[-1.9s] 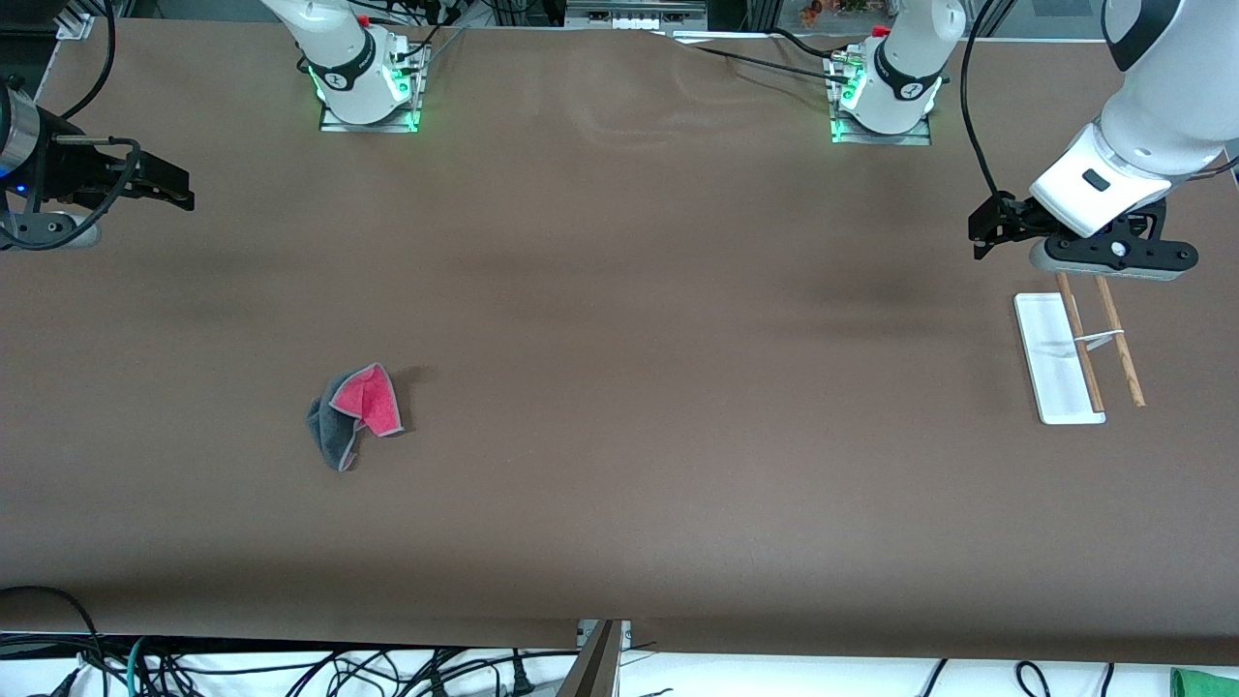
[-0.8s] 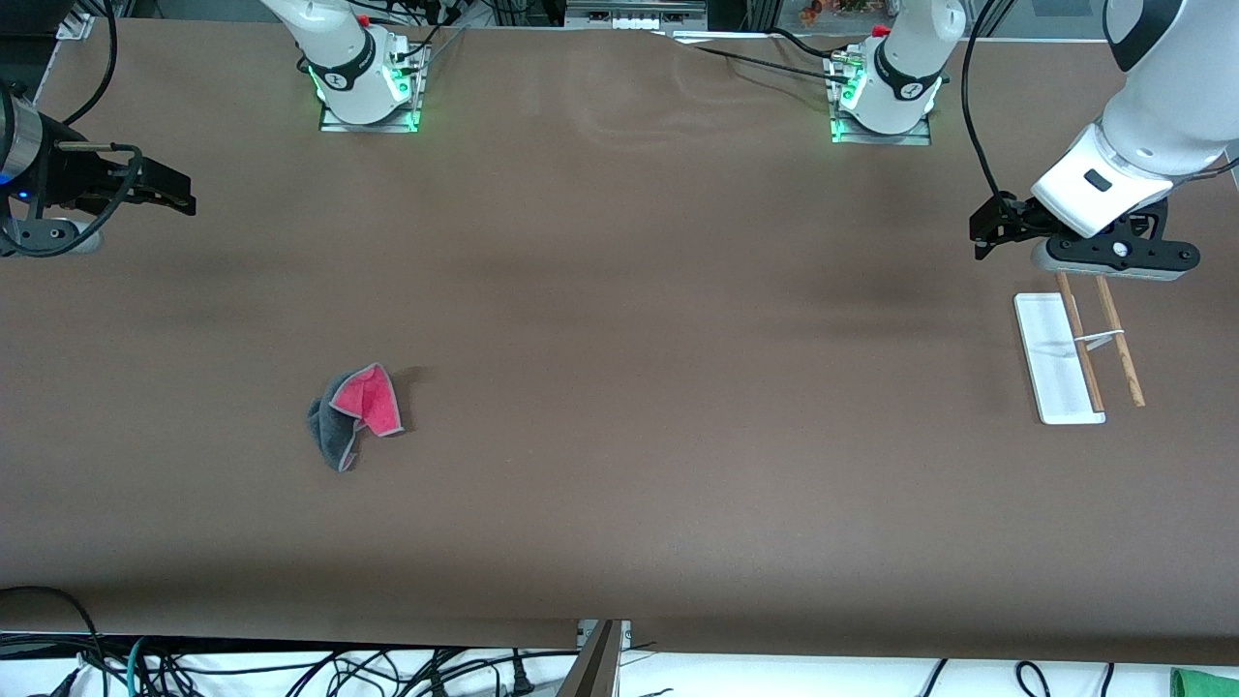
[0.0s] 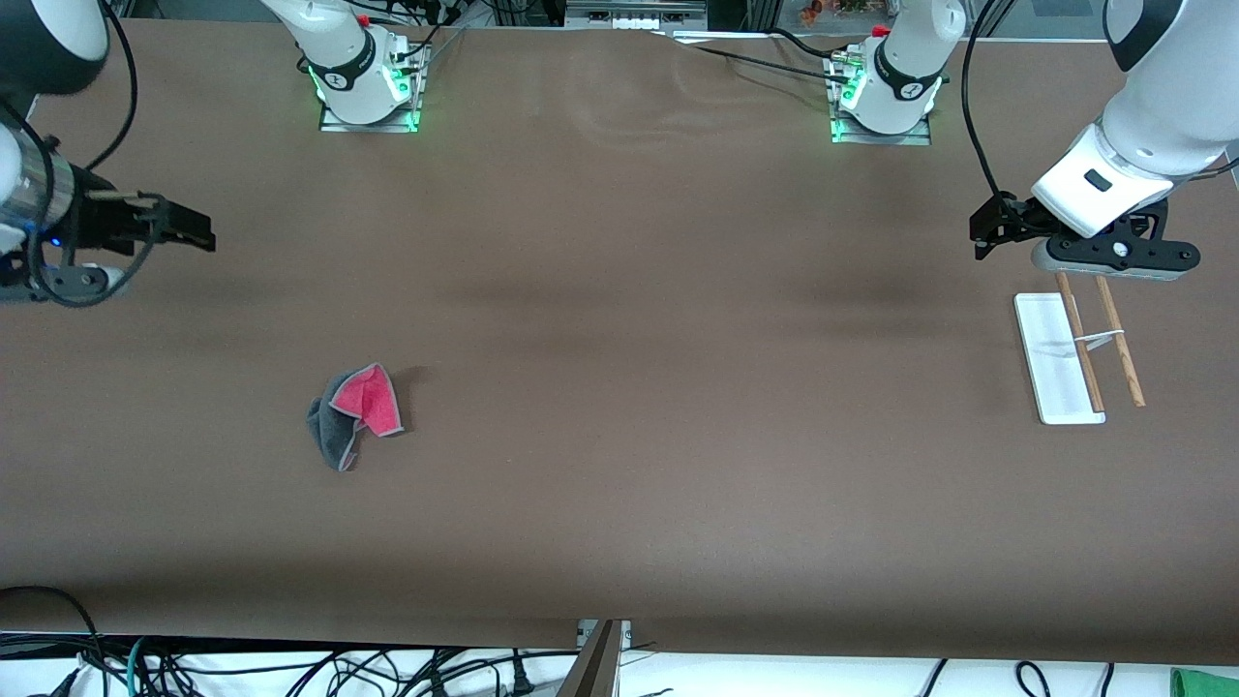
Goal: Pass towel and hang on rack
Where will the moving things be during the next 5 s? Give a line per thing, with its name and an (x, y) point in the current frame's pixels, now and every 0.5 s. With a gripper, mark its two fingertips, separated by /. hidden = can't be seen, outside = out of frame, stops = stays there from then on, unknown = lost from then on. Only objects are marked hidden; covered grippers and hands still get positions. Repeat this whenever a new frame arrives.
robot's right gripper: (133, 247)/(208, 243) (190, 300)/(258, 293) (246, 356)/(306, 349) (286, 391)/(339, 385) (318, 398)/(370, 394) (329, 395)/(379, 392) (334, 397)/(380, 395) (336, 397)/(382, 394) (336, 390)/(379, 387) (348, 386)/(370, 385) (359, 385)/(360, 385)

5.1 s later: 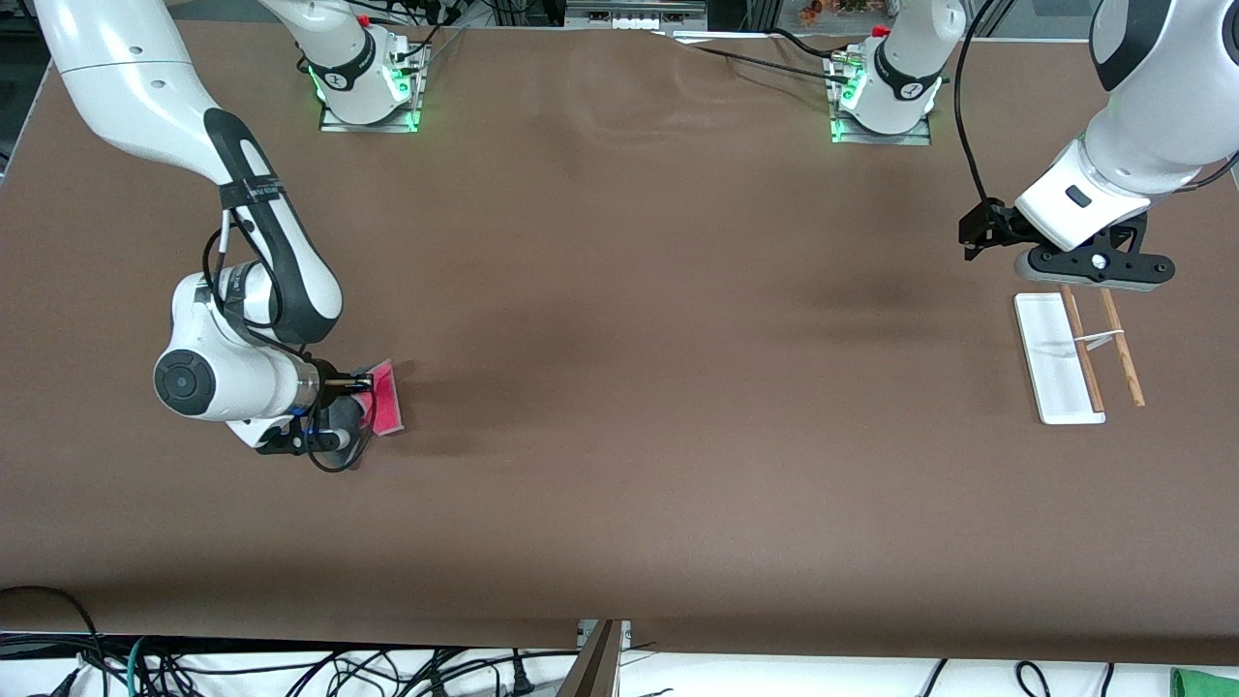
pink and grey towel: (360, 410) (368, 405) (425, 394) (543, 370) (634, 338) (674, 315) (696, 295) (715, 281) (719, 278) stops
robot's left gripper: (969, 253)/(1044, 261) (969, 253)/(1044, 261) (949, 253)/(1021, 263) (886, 264)/(943, 287) (851, 279)/(880, 323) (818, 299)/(824, 354) (783, 312)/(777, 370) (742, 305)/(730, 362) (745, 309)/(733, 363) (783, 302)/(765, 354) (764, 301)/(745, 350)
robot's right gripper: (359, 385)/(360, 385) (359, 377)/(359, 377) (387, 352)/(388, 352) (519, 312)/(519, 311) (626, 281)/(627, 280) (676, 257)/(677, 257) (710, 234)/(711, 233) (725, 228)/(725, 227) (730, 220)/(731, 219) stops

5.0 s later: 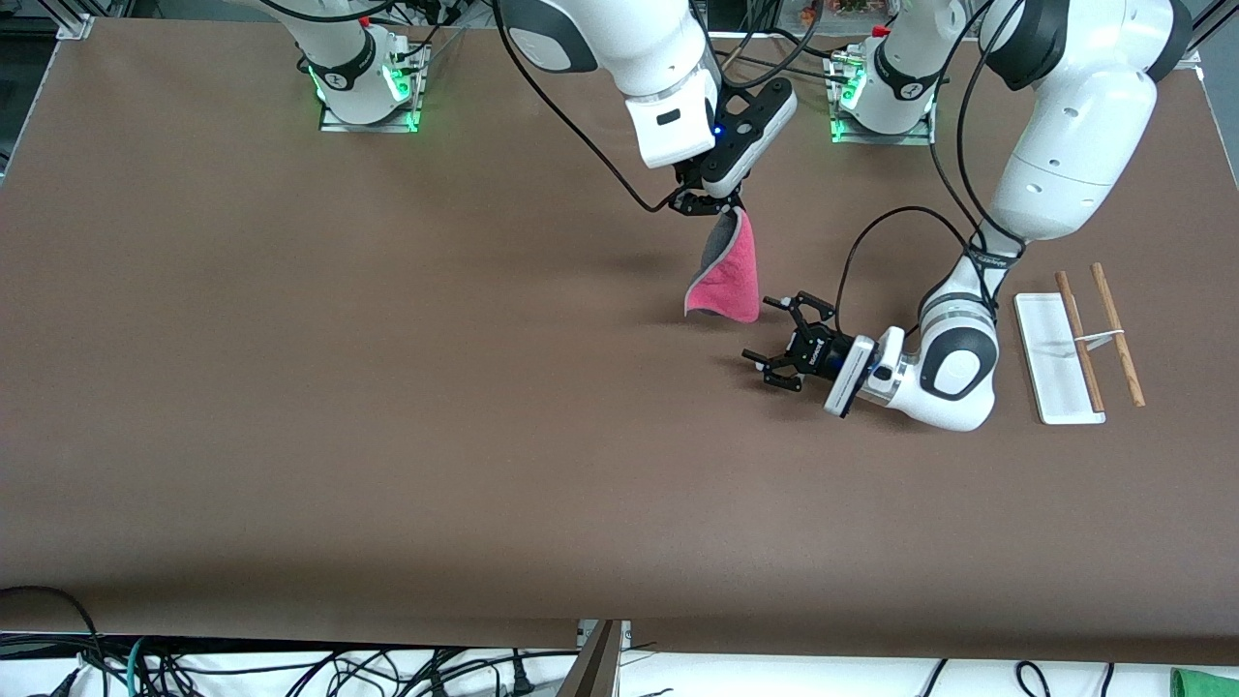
pink and grey towel: (726, 275) (724, 275) (720, 279) (722, 280) (714, 323) (761, 354) (923, 359) (1036, 340) (1098, 328) (1102, 331) (1090, 338)
robot's left gripper: (763, 301)/(743, 349) (750, 296)/(731, 340) (729, 307)/(726, 314) (730, 312)/(729, 312) (732, 314)/(731, 315) (770, 325)/(769, 326) (948, 304)/(947, 305) (1085, 293)/(1085, 294) (1173, 273)/(1173, 274) (1164, 297)/(1164, 298) (1164, 313)/(1164, 313)
robot's right gripper: (735, 215)/(735, 215) (735, 215)/(735, 215) (736, 215)/(736, 214) (735, 215)/(736, 214) (720, 224)/(748, 189) (616, 269)/(674, 217) (440, 325)/(511, 289) (189, 334)/(270, 326) (83, 280)/(162, 290) (80, 245)/(161, 248) (90, 228)/(169, 229)

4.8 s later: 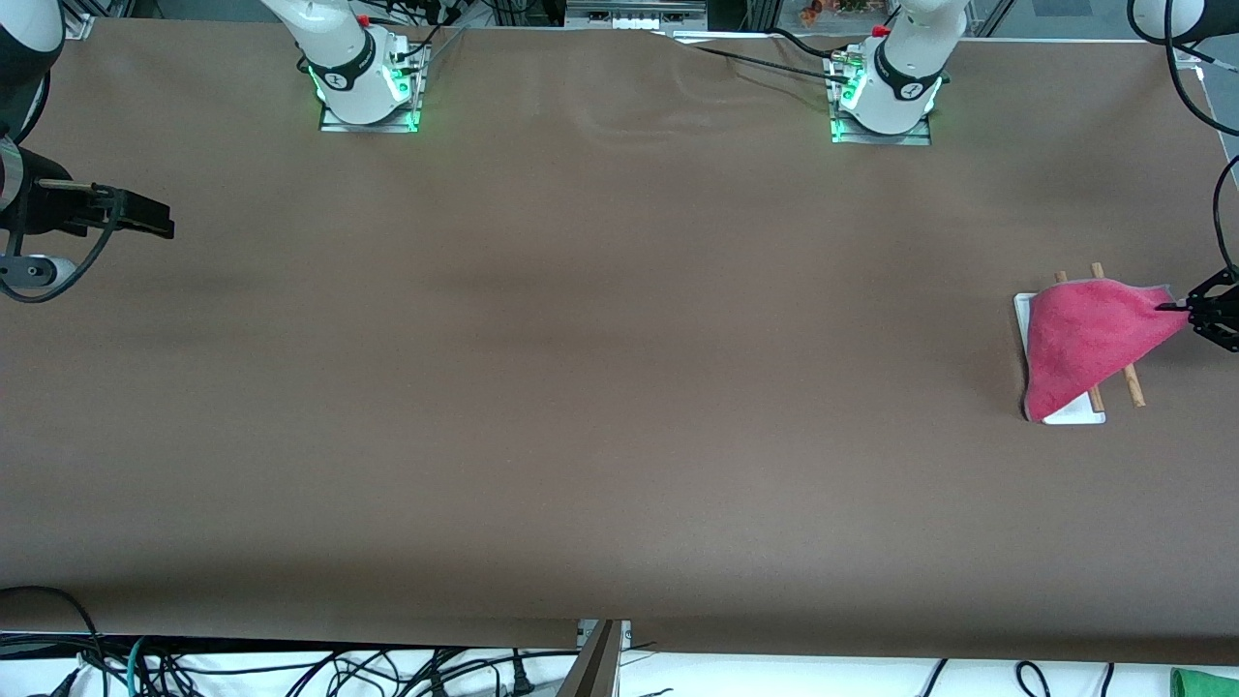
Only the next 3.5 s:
robot's left gripper: (1158, 310)/(1158, 311) (1150, 325)/(1150, 326) (1149, 321)/(1156, 348) (1171, 313)/(1187, 363) (1214, 303)/outside (1125, 302)/(1171, 349) (1014, 287)/(1084, 304) (966, 259)/(1038, 260)

